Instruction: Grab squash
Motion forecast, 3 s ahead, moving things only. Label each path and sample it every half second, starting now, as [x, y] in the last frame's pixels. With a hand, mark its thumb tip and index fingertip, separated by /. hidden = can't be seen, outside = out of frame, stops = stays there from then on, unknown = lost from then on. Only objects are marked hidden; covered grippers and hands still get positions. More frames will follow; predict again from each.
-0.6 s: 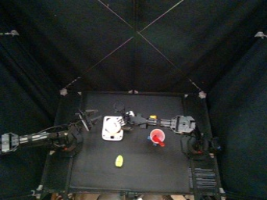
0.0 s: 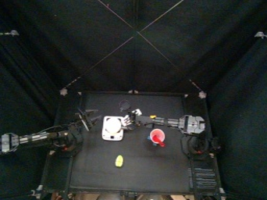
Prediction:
right robot hand: [127, 127]/[122, 124] [136, 125]/[132, 123] [146, 123]/[141, 122] [151, 122]/[146, 122] stops

